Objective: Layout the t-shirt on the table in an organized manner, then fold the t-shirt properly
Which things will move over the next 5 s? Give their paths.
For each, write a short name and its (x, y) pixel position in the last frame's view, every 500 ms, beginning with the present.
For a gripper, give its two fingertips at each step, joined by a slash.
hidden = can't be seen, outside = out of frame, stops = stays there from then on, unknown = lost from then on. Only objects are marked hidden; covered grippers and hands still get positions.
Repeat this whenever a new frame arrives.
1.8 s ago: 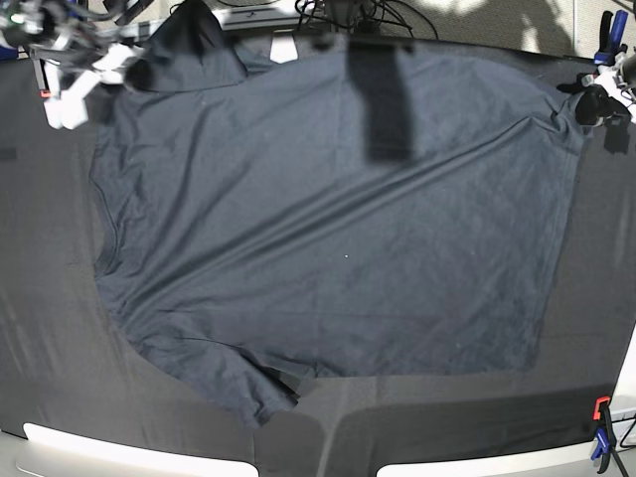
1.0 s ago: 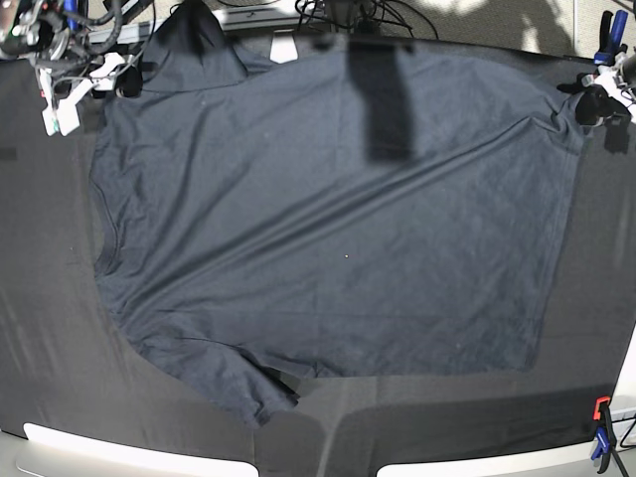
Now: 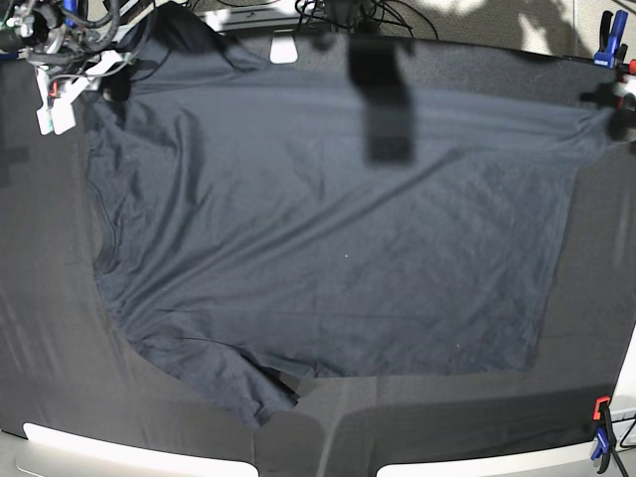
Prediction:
dark gray t-shirt: (322, 225) (316, 232) (315, 234) (315, 235) (315, 235) (315, 235) (315, 235) (308, 255) (305, 263) stops
robot's left gripper: (616, 143)/(616, 143) (631, 175)/(631, 175) (608, 169)/(590, 167) (583, 114)/(565, 114) (575, 104)/(557, 103) (555, 88)/(537, 87) (552, 99)/(551, 99) (589, 180)/(589, 180) (574, 222)/(574, 222) (556, 220)/(555, 220) (560, 233)/(559, 233)
robot's right gripper: (117, 97)/(116, 97) (92, 179)/(92, 179) (127, 201)/(126, 201) (127, 201)/(127, 201) (127, 201)/(127, 201) (127, 201)/(127, 201) (127, 201)/(127, 201) (119, 232)/(119, 232) (120, 244)/(120, 244) (147, 252)/(147, 252) (141, 259)/(141, 259)

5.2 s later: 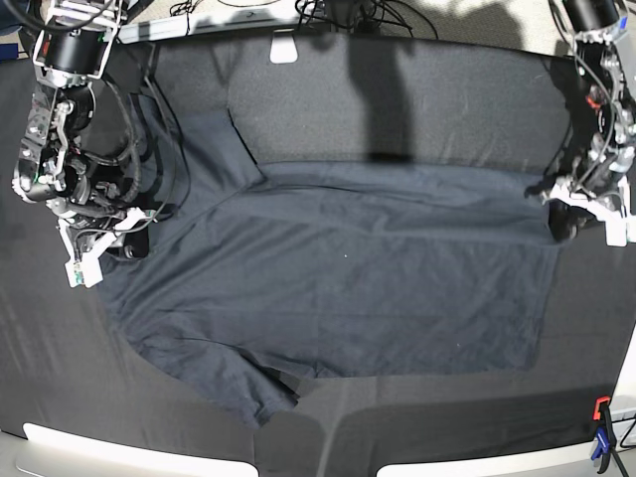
robot's left gripper: (562, 243)/(561, 243) (583, 237)/(559, 241) (538, 231)/(506, 225) (451, 207)/(419, 192) (450, 207)/(418, 192) (463, 204)/(430, 190) (463, 205)/(430, 191) (470, 207)/(436, 195) (470, 206)/(436, 195) (470, 206)/(436, 195) (469, 199)/(436, 187)
robot's right gripper: (141, 260)/(141, 260) (127, 268)/(110, 270) (41, 230)/(27, 228) (86, 141)/(75, 139) (128, 134)/(118, 133) (142, 161)/(141, 161) (141, 288)/(140, 288) (174, 340)/(174, 340) (175, 375)/(175, 375) (210, 370)/(188, 373) (227, 323)/(211, 329)

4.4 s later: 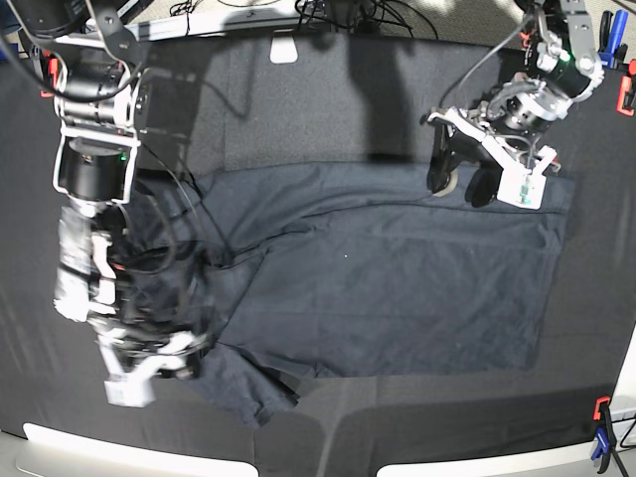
robot's right gripper: (198, 374)/(176, 376) (228, 330)/(209, 337) (190, 284)/(190, 284) (198, 239)/(198, 240) (224, 275)/(223, 276) (273, 323)/(273, 323) (276, 321)/(275, 322) (204, 279)/(204, 279) (234, 291)/(234, 291) (301, 352)/(301, 353) (223, 364)/(203, 371)

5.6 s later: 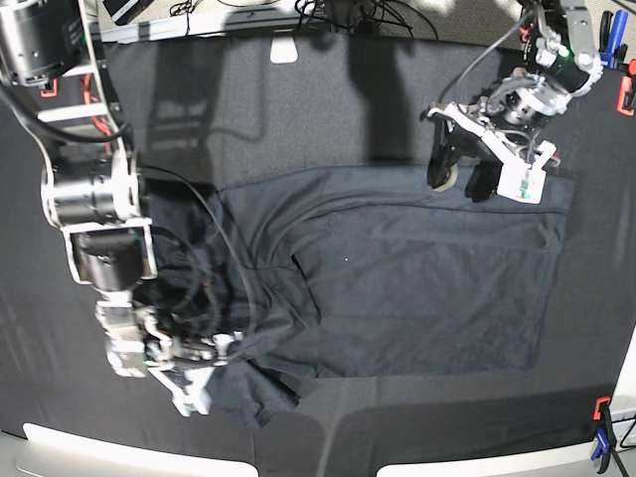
robot's left gripper: (470, 202)/(437, 190) (470, 199)/(437, 188) (470, 199)/(437, 188) (470, 199)/(437, 187) (470, 199)/(437, 188) (470, 199)/(437, 188) (470, 199)/(437, 188) (470, 199)/(437, 188) (472, 198)/(439, 187) (541, 189)/(512, 168) (549, 178)/(535, 151)
robot's right gripper: (227, 348)/(208, 353) (220, 328)/(218, 329) (217, 363)/(217, 364) (256, 332)/(255, 332) (287, 237)/(287, 238) (305, 209)/(286, 227) (280, 209)/(261, 226) (204, 219)/(186, 226) (197, 228)/(181, 235) (191, 197)/(174, 211) (210, 201)/(191, 218)

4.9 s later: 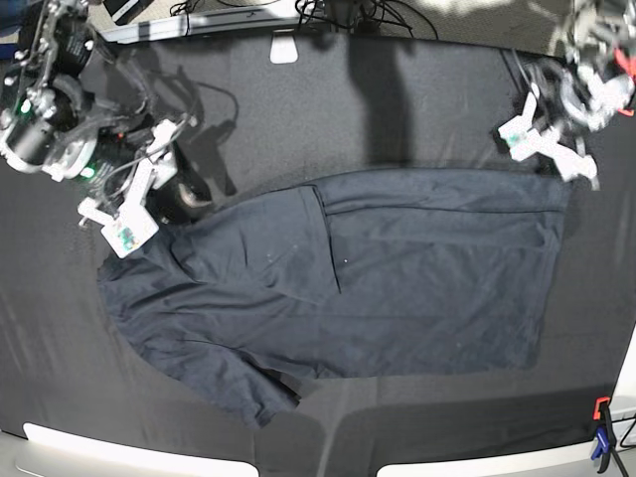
dark gray t-shirt: (321, 281) (321, 281) (321, 281) (321, 281) (321, 281) (322, 282) (321, 281) (318, 277) (317, 268) stops
robot's left gripper: (546, 174)/(532, 147) (569, 187)/(561, 170) (562, 177)/(562, 176) (562, 176)/(562, 175) (555, 179)/(554, 178) (555, 179)/(555, 178) (555, 179)/(555, 178) (554, 165)/(553, 165) (547, 137)/(546, 136) (550, 138)/(550, 137) (554, 143)/(553, 142)
robot's right gripper: (205, 202)/(186, 220) (214, 193)/(195, 209) (159, 151)/(136, 175) (167, 171)/(145, 196) (140, 166)/(118, 186) (162, 187)/(142, 208) (148, 206)/(130, 226) (109, 198)/(109, 199) (92, 176)/(92, 177) (121, 171)/(107, 192) (136, 200)/(123, 220)

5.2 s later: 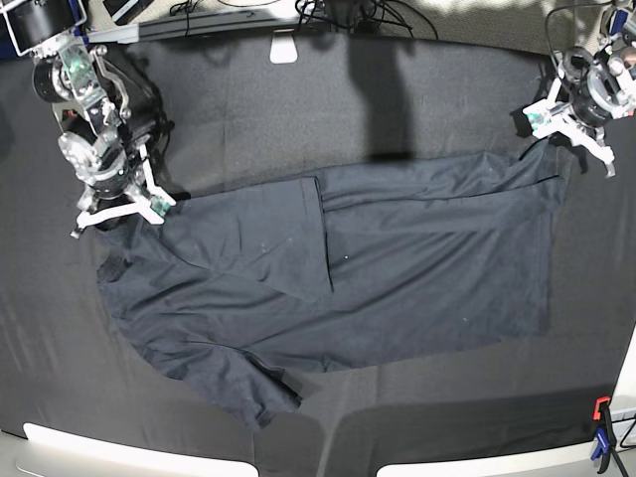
dark gray t-shirt: (317, 267) (316, 264) (312, 235) (313, 201) (314, 184) stops
robot's left gripper: (554, 143)/(553, 142) (554, 143)/(553, 142) (561, 108)/(560, 108) (569, 57)/(569, 56) (603, 54)/(595, 29) (597, 126)/(584, 98) (609, 243)/(585, 232) (596, 277)/(577, 278) (560, 285)/(541, 289) (545, 276)/(527, 278) (538, 268)/(525, 270)
robot's right gripper: (136, 205)/(128, 218) (119, 207)/(119, 207) (117, 131)/(117, 132) (114, 70)/(114, 71) (115, 61)/(114, 65) (166, 108)/(163, 112) (205, 241)/(181, 255) (207, 328)/(186, 331) (204, 332)/(185, 334) (175, 359)/(156, 360) (178, 369)/(158, 370)

